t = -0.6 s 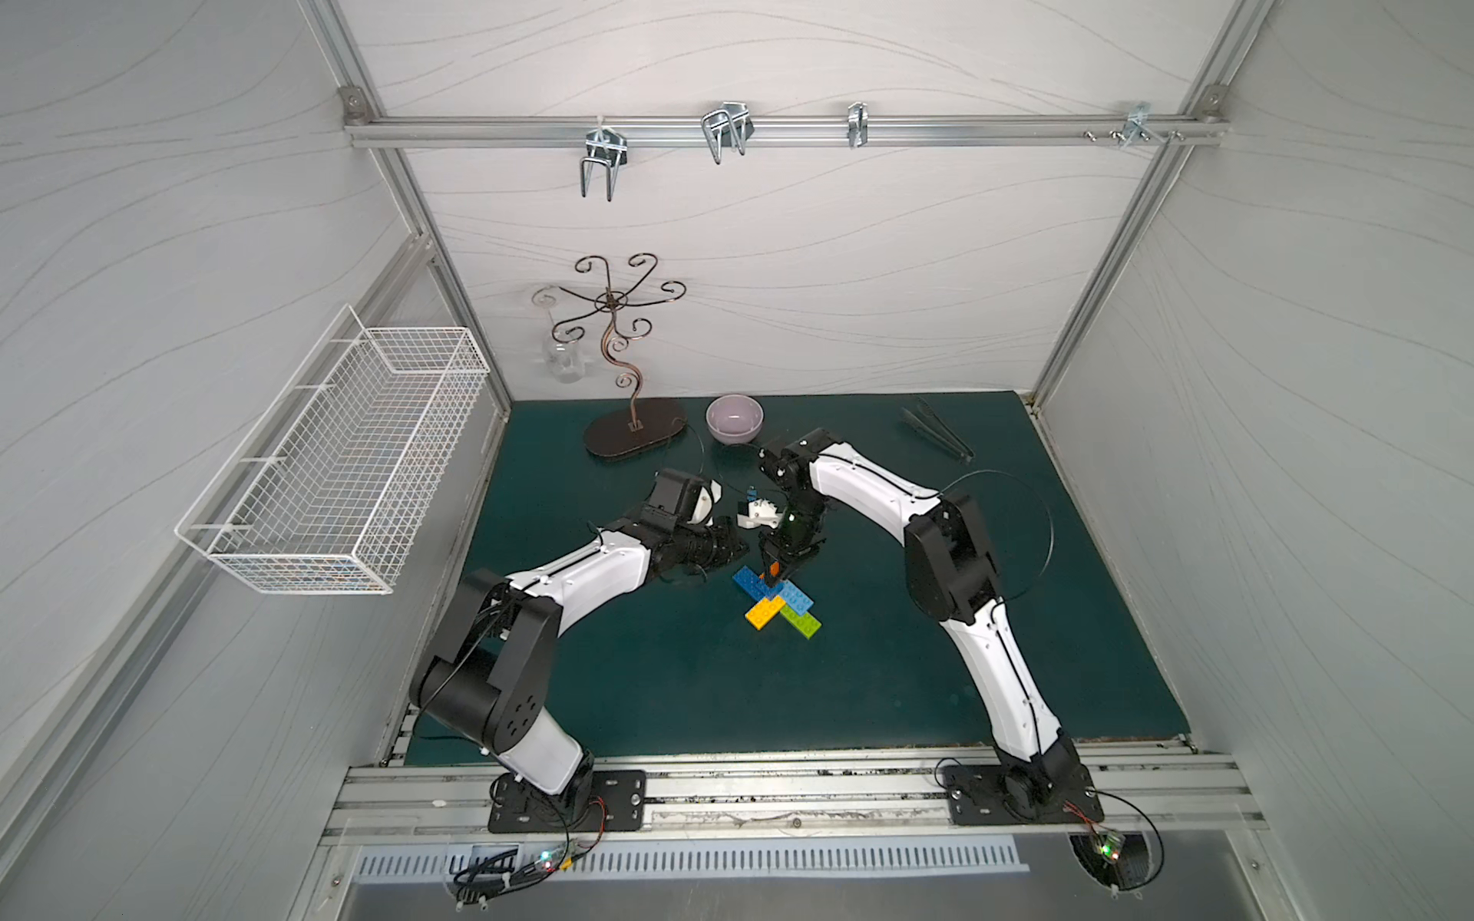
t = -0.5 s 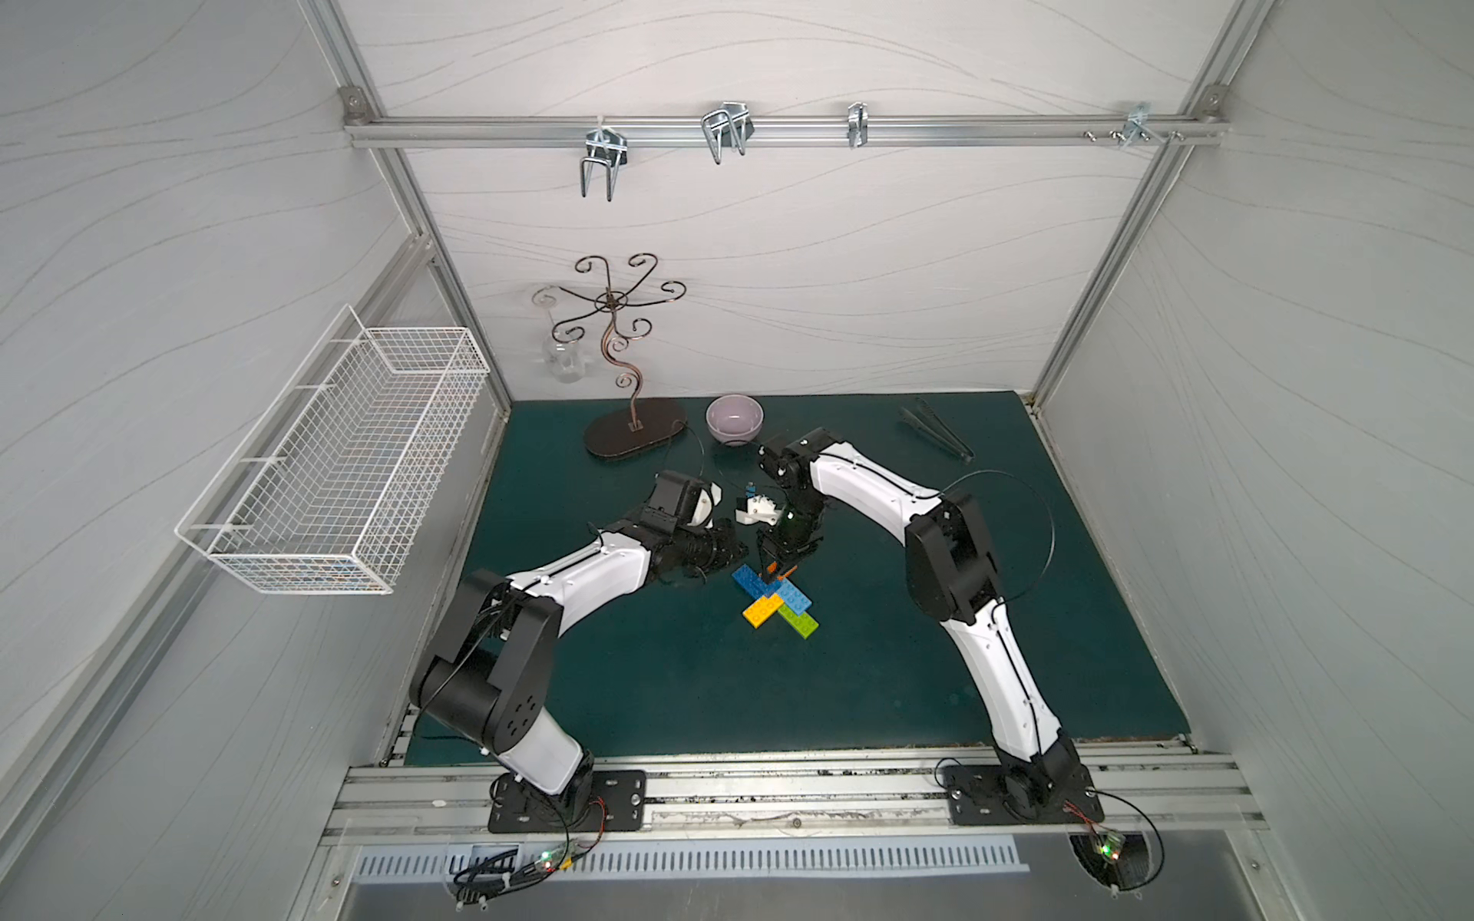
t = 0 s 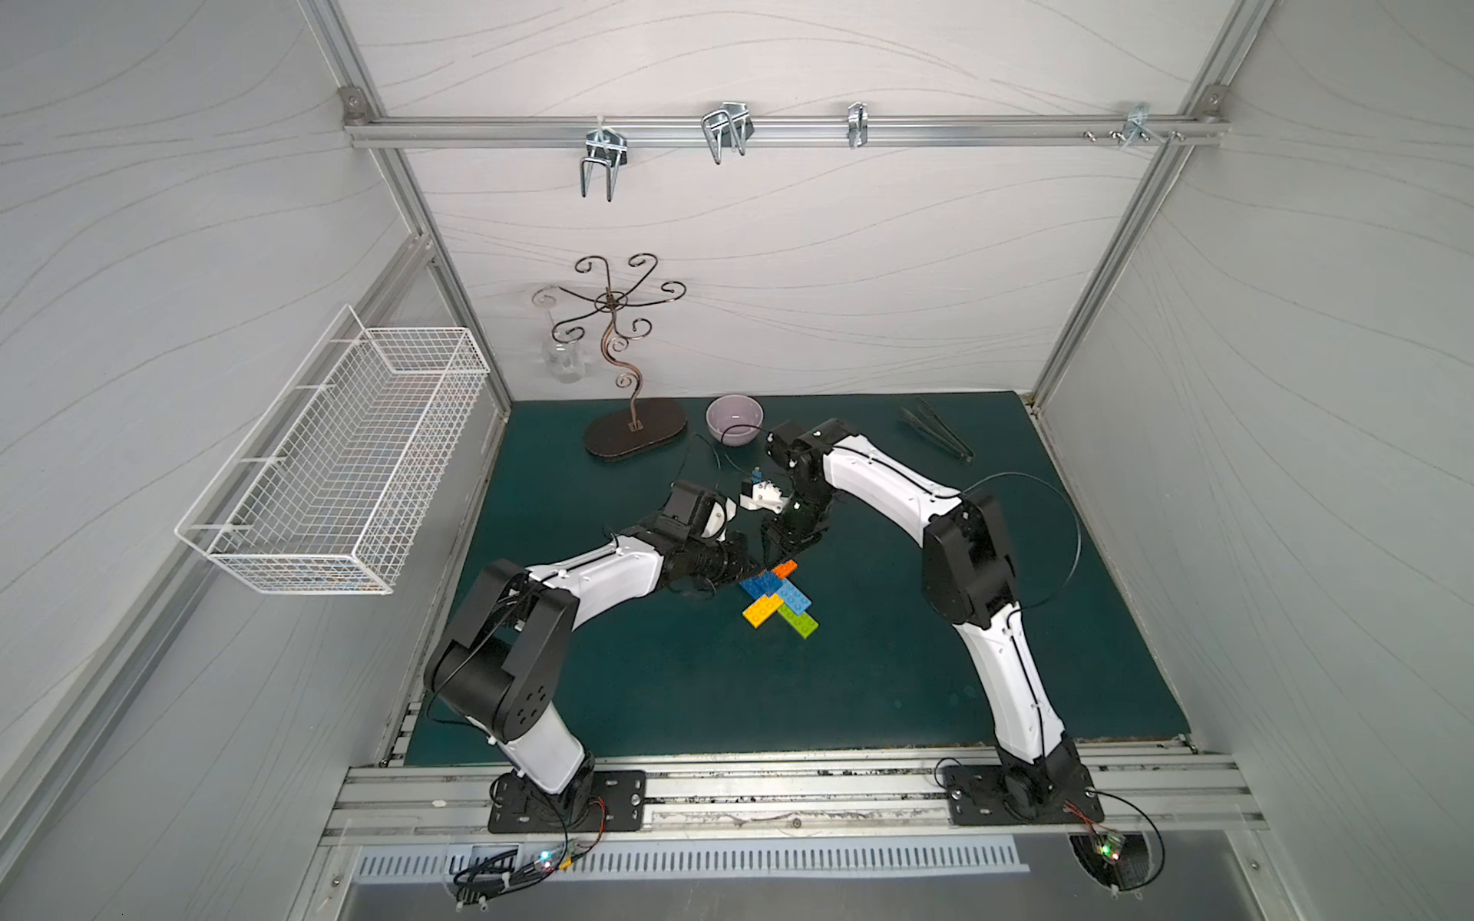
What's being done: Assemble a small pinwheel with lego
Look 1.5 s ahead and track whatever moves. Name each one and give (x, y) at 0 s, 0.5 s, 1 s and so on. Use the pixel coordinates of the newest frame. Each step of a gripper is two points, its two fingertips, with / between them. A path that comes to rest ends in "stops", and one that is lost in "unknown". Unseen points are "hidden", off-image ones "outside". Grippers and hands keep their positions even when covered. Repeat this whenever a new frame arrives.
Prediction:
left gripper: (753, 573)/(758, 562) (765, 583)/(770, 569) (756, 571)/(760, 554) (714, 516)/(716, 486)
right gripper: (769, 560)/(788, 555) (774, 578)/(790, 570) (794, 566)/(809, 564) (864, 511)/(875, 525)

